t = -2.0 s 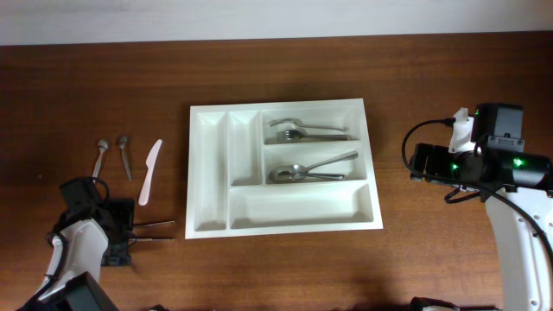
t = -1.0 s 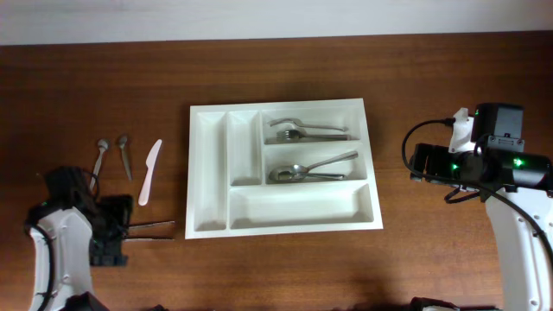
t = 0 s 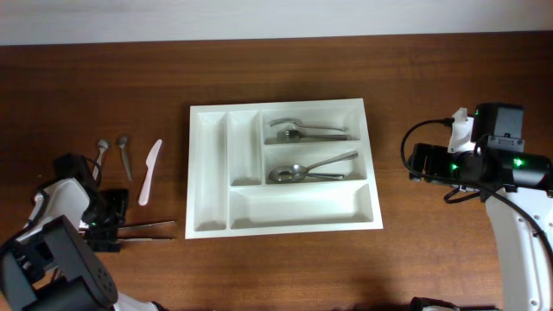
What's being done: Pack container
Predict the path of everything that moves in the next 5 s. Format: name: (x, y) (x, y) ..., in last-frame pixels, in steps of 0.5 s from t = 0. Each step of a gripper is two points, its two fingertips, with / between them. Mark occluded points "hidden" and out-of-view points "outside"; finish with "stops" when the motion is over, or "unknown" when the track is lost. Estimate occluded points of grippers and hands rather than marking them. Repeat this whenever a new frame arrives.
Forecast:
metal tongs: (128, 232) (128, 222) (131, 208) (149, 143) hidden (302, 198) (298, 208) (296, 213) stops
robot's left gripper: (118, 249)/(125, 212) (120, 228)/(121, 220) (120, 222)/(121, 218) (170, 117)/(174, 117) (302, 160)/(303, 165) (303, 197)/(304, 201) (301, 192)/(303, 216) (272, 135)/(291, 169) (123, 134)/(161, 138) (142, 159)/(171, 163) (148, 169)/(171, 172)

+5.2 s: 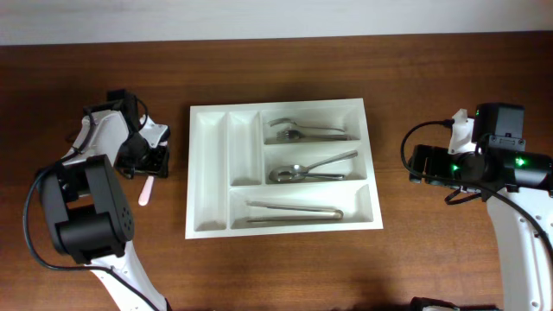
pale pink plastic knife: (152, 172) (156, 175) (159, 178) (167, 169) (194, 165) (212, 165) stops
robot's left gripper: (151, 175)/(167, 177) (160, 181)/(161, 181) (161, 184)/(164, 184) (159, 155)/(162, 155) (215, 159)/(218, 159) (209, 168)/(216, 168) (179, 140)/(209, 141) (96, 123)/(135, 113) (106, 155)/(140, 145) (117, 159)/(145, 152) (127, 160)/(135, 158)

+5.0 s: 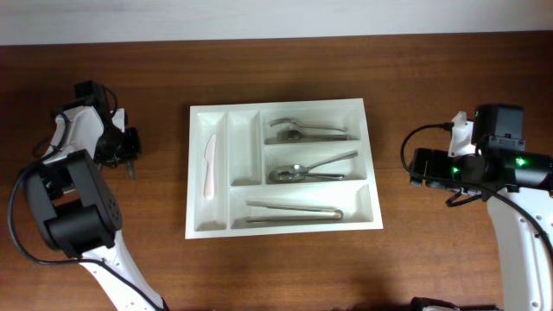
small metal spoon: (127, 155) (128, 155) hidden hidden hidden (251, 150) stops
robot's left gripper: (127, 160)/(135, 158) (131, 160)/(131, 160) (135, 161)/(135, 161) (211, 133)/(211, 133) (255, 150)/(255, 150) (238, 146)/(258, 147) (101, 108)/(130, 104) (67, 136)/(96, 136) (94, 155)/(117, 156) (96, 160)/(117, 161) (96, 164)/(112, 165)

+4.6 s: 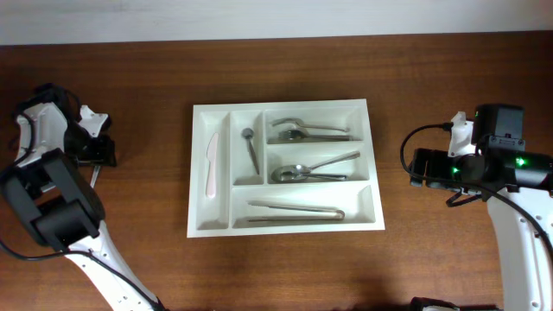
small metal spoon: (98, 162) (98, 163) (98, 163) hidden hidden hidden hidden (249, 151) stops
robot's left gripper: (95, 164)/(116, 164) (98, 164)/(109, 165) (104, 165)/(104, 165) (111, 160)/(111, 160) (188, 107)/(188, 107) (255, 125)/(255, 125) (248, 139)/(263, 140) (236, 125)/(260, 129) (159, 35)/(210, 40) (110, 72)/(165, 73) (119, 164)/(170, 161)
robot's right gripper: (410, 168)/(456, 175) (410, 168)/(456, 175) (410, 168)/(456, 175) (410, 168)/(456, 175) (410, 168)/(456, 175) (410, 168)/(456, 175) (410, 168)/(456, 175) (417, 149)/(463, 153) (429, 85)/(478, 84) (419, 137)/(473, 127) (388, 201)/(435, 188)

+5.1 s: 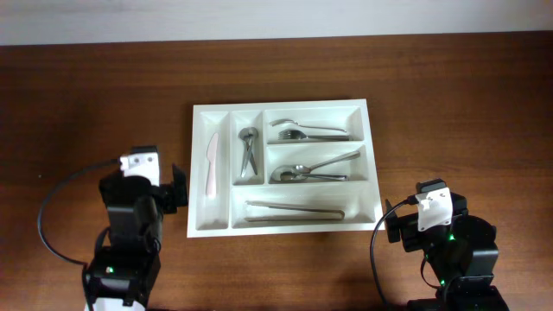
robot's left gripper: (122, 171)/(172, 167) (120, 171)/(170, 168) (120, 171)/(170, 168) (120, 171)/(170, 168) (120, 172)/(170, 168) (120, 171)/(170, 168) (118, 190)/(170, 186) (130, 203)/(181, 203) (147, 195)/(194, 199) stops
robot's right gripper: (387, 201)/(434, 188) (387, 200)/(434, 187) (390, 204)/(438, 191) (400, 191)/(453, 185) (396, 187)/(442, 189) stops

